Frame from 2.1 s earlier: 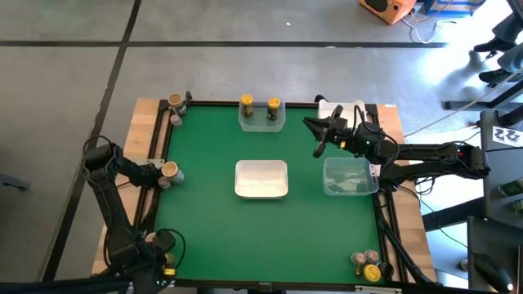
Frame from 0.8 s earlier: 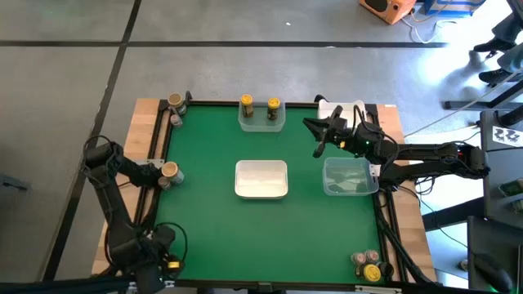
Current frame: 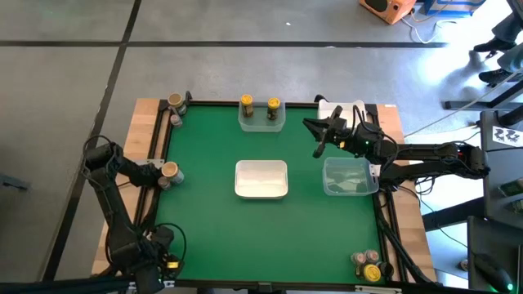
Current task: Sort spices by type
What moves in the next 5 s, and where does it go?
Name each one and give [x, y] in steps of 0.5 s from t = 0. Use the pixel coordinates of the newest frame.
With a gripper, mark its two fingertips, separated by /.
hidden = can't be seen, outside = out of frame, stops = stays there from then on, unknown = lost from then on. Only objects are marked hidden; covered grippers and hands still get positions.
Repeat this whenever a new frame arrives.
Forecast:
yellow-lidded spice jar: [166, 261] [167, 261] hidden hidden hidden hidden [242, 116] [248, 109] [252, 111] [248, 117] [248, 117]
robot's left gripper: [157, 256]/[171, 264] [161, 257]/[174, 264] [164, 258]/[174, 265] [177, 244]/[186, 252] [210, 204]/[216, 213] [236, 151]/[241, 161] [236, 110]/[242, 119] [239, 105]/[245, 113] [249, 107]/[255, 115] [248, 112]/[254, 120] [246, 110]/[254, 119]

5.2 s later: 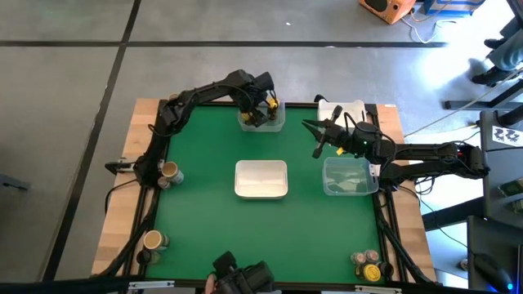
robot's left gripper: [245, 109]/[254, 120] [239, 100]/[249, 111] [223, 113]/[233, 126] [193, 130]/[204, 144] [186, 134]/[197, 147] [178, 143]/[192, 159] [171, 153]/[183, 171] [170, 154]/[182, 172] [163, 160]/[173, 179] [167, 161]/[176, 178] [168, 165]/[175, 177]

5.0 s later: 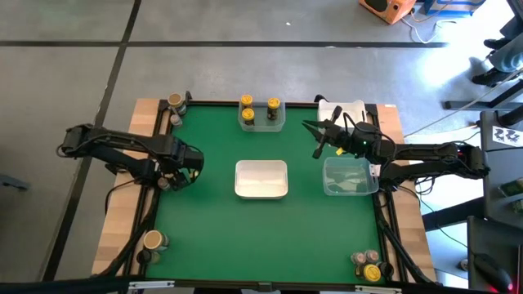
wooden-lidded jar of white spice: [172, 172] hidden hidden hidden [247, 168] stops
robot's left gripper: [168, 165]/[175, 177] [175, 163]/[182, 175] [198, 154]/[205, 167] [227, 153]/[231, 167] [243, 158]/[246, 172] [247, 160]/[249, 174] [248, 160]/[250, 175] [246, 157]/[248, 176] [228, 160]/[232, 180] [212, 173]/[219, 193] [195, 197]/[205, 216]

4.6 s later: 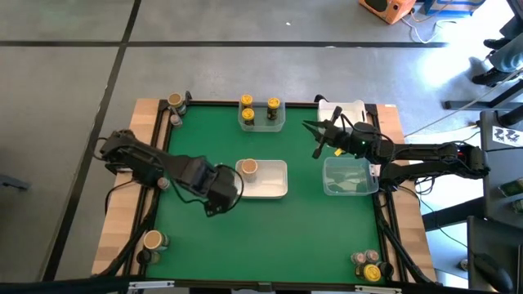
wooden-lidded labelled glass jar: [156, 241] [156, 241] [156, 241] hidden hidden hidden hidden [168, 239] hidden hidden hidden
robot's left gripper: [209, 177]/[216, 197] [192, 201]/[203, 219] [178, 216]/[192, 233] [155, 233]/[173, 247] [146, 233]/[164, 246] [148, 233]/[165, 247] [147, 233]/[162, 247] [150, 235]/[165, 248] [158, 229]/[171, 245] [158, 221]/[167, 239] [161, 222]/[168, 239]

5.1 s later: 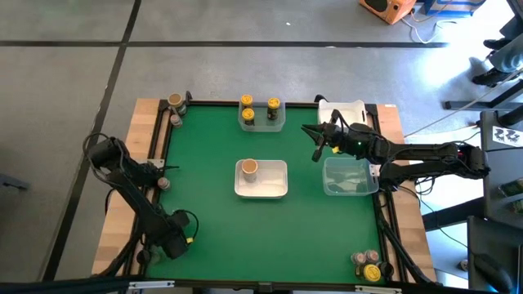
wooden-lidded labelled glass jar: hidden hidden [198, 219] [214, 213] [223, 210] [224, 212] [224, 213] [224, 213] [224, 213] hidden hidden
robot's left gripper: [161, 224]/[169, 239] [169, 225]/[176, 238] [195, 218]/[202, 231] [218, 210]/[225, 223] [229, 206]/[235, 218] [229, 205]/[237, 219] [225, 207]/[232, 223] [227, 200]/[232, 215] [229, 194]/[233, 212] [228, 199]/[232, 218] [225, 200]/[229, 217]

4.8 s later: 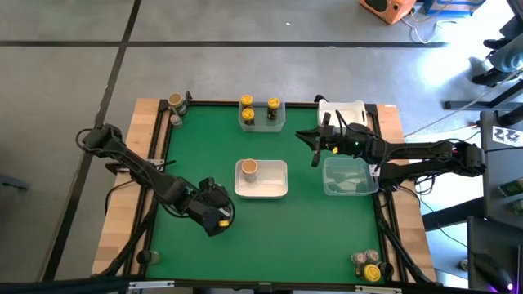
wooden-lidded labelled glass jar: hidden hidden [228, 215] [228, 214] [227, 205] [226, 197] [227, 196] [231, 190] [240, 185] [245, 183] [245, 184]
robot's left gripper: [226, 199]/[231, 217] [226, 201]/[231, 219] [227, 204]/[232, 220] [229, 207]/[233, 221] [225, 197]/[230, 213] [222, 189]/[229, 204] [225, 190]/[232, 206] [226, 181]/[233, 196] [237, 174]/[243, 190] [243, 174]/[248, 190] [242, 174]/[248, 191]
robot's right gripper: [295, 134]/[296, 132] [295, 134]/[296, 132] [295, 134]/[296, 132] [295, 134]/[296, 132] [294, 158]/[294, 156] [272, 182]/[272, 180] [260, 199]/[258, 188] [255, 201]/[255, 181] [254, 196]/[256, 177] stops

